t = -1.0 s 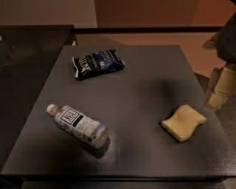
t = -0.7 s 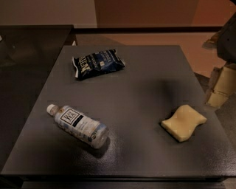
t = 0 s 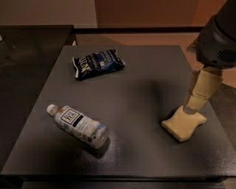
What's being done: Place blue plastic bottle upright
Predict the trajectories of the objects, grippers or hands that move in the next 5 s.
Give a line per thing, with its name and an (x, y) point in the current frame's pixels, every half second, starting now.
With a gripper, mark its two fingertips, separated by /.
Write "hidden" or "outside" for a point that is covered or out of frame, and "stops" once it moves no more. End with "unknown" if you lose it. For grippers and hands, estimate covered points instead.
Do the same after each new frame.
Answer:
clear plastic bottle with blue-white label: (80, 126) (80, 126) (80, 126) (80, 126) (80, 126) (80, 126) (80, 126) (80, 125) (82, 121) (75, 114) (65, 104)
robot gripper with tan fingers: (189, 111)/(188, 49) (163, 120)/(166, 57) (137, 126)/(142, 63) (112, 132)/(119, 69) (91, 137)/(101, 75) (73, 143)/(94, 84) (56, 148)/(87, 92) (58, 143)/(86, 98) (70, 132)/(84, 109) (65, 125)/(77, 101) (56, 117)/(66, 93)

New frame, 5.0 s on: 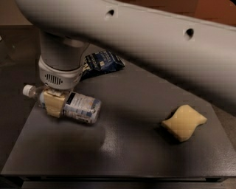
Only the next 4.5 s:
clear plastic bottle with blue-white label: (65, 104) (60, 92) (62, 79) (68, 73) (79, 76) (87, 82) (88, 87) stops
robot gripper with tan fingers: (56, 117)/(66, 93) (49, 104)/(59, 81) (49, 91)/(59, 69) (55, 84)/(65, 62) (67, 85)/(76, 62) (76, 91)/(83, 70) (79, 97)/(87, 75) (77, 98)/(85, 76) stops

